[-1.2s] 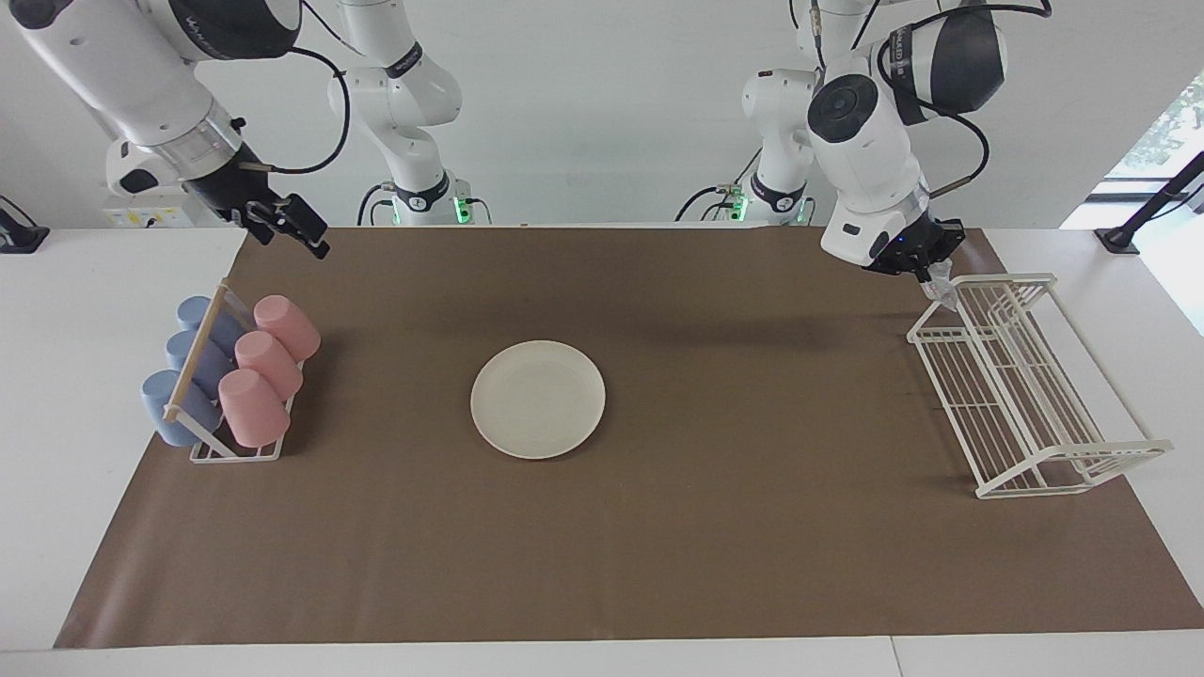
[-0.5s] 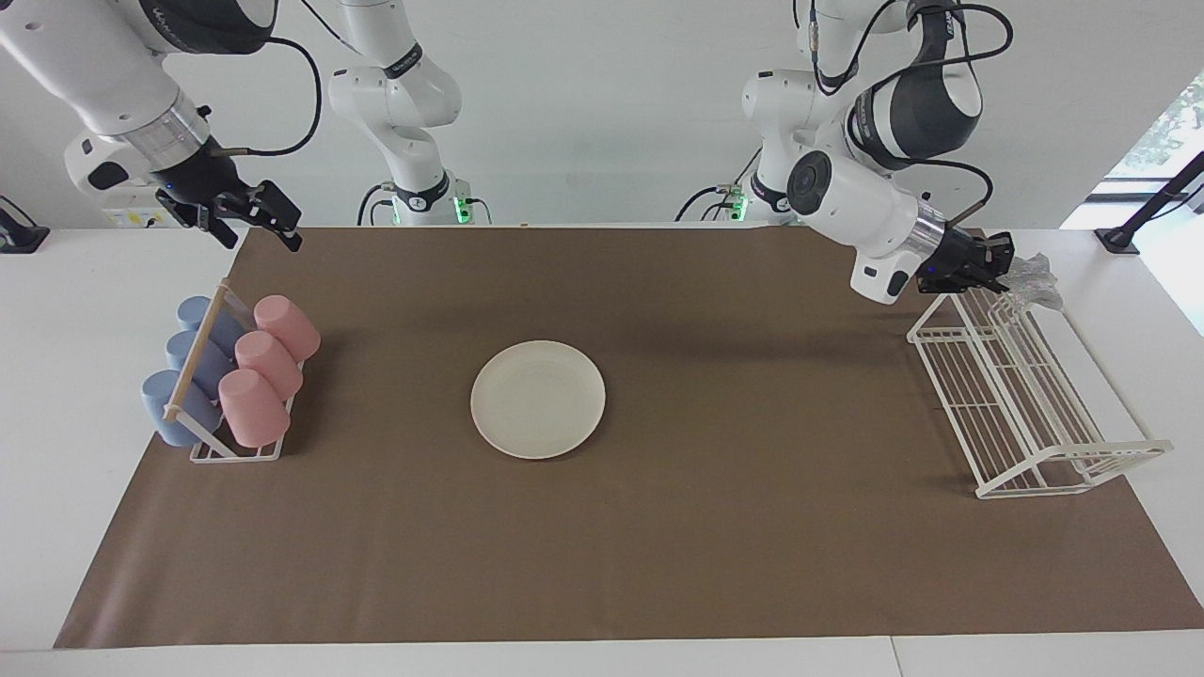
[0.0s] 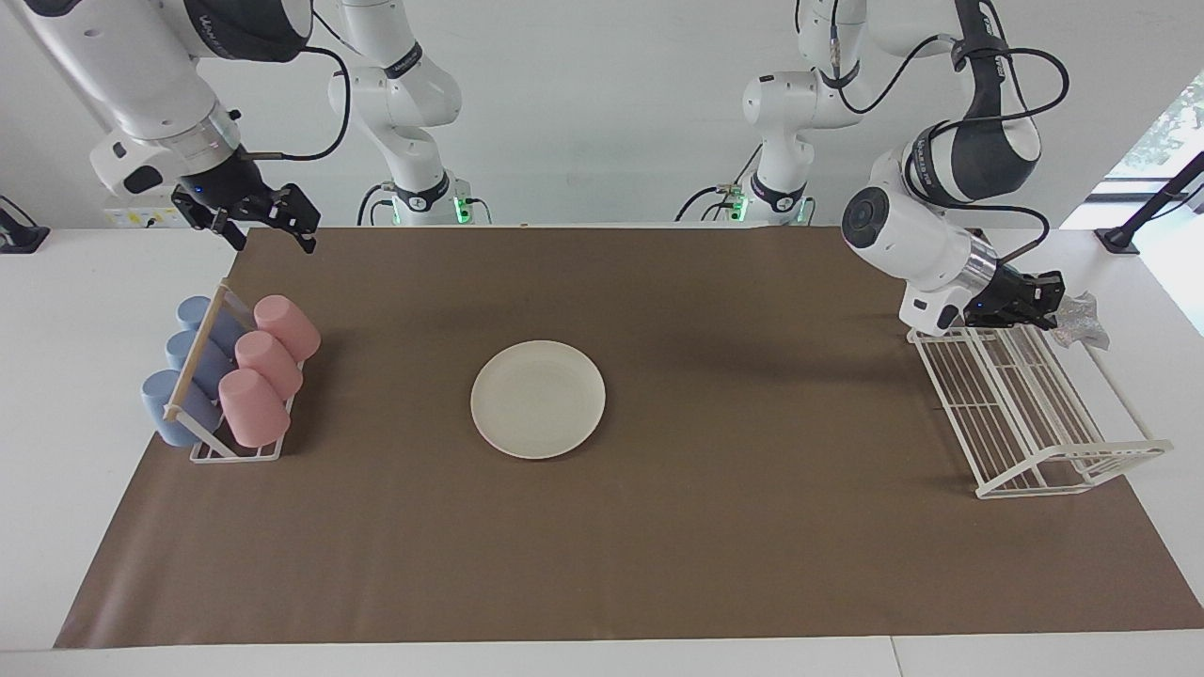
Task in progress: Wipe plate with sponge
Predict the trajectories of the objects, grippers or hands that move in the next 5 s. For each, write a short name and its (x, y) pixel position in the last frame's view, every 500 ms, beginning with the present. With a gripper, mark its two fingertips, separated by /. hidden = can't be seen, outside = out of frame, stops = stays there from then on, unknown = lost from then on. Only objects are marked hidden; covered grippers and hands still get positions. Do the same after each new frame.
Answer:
silver-grey sponge: (1078, 320) (1058, 348) (1046, 357) stops
robot's left gripper: (1049, 326)/(1050, 326) (1031, 351)/(1033, 350) (1018, 357)/(1044, 346) (1011, 359)/(1051, 343) (1001, 362)/(1045, 341) (979, 353)/(1044, 320) (994, 321)/(1052, 292) (996, 285)/(1049, 262) (960, 214)/(1016, 202) (929, 191)/(986, 186) (943, 202)/(1004, 195)

